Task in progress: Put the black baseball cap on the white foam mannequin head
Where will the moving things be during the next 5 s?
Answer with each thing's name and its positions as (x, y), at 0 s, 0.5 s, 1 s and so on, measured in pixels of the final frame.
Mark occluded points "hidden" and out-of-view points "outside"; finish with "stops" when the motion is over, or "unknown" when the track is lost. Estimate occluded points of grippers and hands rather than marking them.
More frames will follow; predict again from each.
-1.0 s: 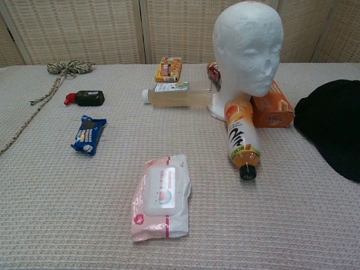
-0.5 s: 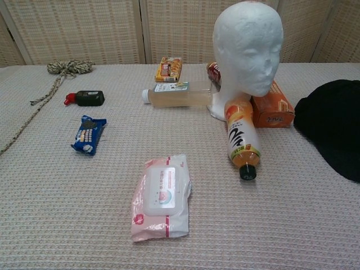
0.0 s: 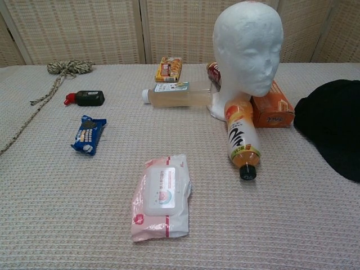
black baseball cap: (341, 125) (341, 125) (341, 125) (341, 125) (340, 123) (340, 122) (339, 113) (337, 104) (337, 72) (326, 29) (260, 3)

